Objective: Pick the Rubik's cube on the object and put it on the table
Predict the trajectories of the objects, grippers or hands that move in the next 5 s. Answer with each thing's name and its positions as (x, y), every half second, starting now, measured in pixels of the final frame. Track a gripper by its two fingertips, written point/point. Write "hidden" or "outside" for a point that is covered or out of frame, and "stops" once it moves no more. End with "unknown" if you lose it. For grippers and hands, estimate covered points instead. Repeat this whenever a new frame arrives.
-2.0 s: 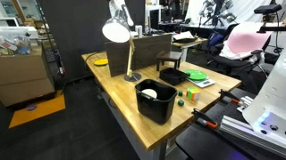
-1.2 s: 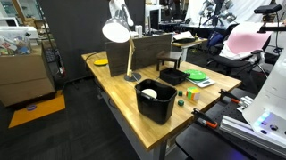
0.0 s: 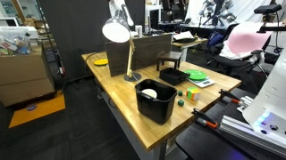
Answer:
gripper: (182, 16)/(172, 20) (183, 23)/(174, 28) (183, 23)/(174, 28) (179, 37)/(170, 40) (178, 48)/(167, 50) (178, 48)/(167, 50) (177, 56)/(166, 58) (176, 60)/(165, 63) (176, 60)/(165, 62) (177, 58)/(165, 62) (174, 59)/(162, 64)

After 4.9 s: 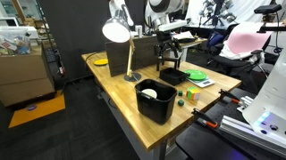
gripper: (176, 58)/(163, 62) (173, 61)/(161, 65) (169, 60)/(157, 64) (164, 62)/(152, 65) (164, 64)/(153, 67) (164, 65)/(152, 69) (163, 73)/(152, 78) (162, 77)/(151, 82) (163, 83)/(152, 87) (163, 85)/(153, 89) (160, 87)/(156, 89)

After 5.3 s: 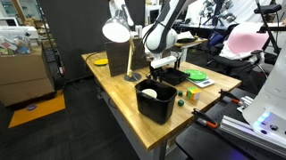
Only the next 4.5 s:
small Rubik's cube with black edges: hidden (165, 78) (173, 80) (183, 82) (182, 80) (179, 78) (173, 78) (168, 79) (168, 83) (166, 84)
gripper: (160, 86)/(156, 88) (163, 78)/(159, 79) (177, 83)/(172, 85) (186, 83)/(181, 84) (186, 83)/(181, 84) (182, 79)/(177, 79) (174, 80)/(169, 79) (170, 80)/(166, 80) (170, 83)/(166, 83) (169, 85)/(164, 85)

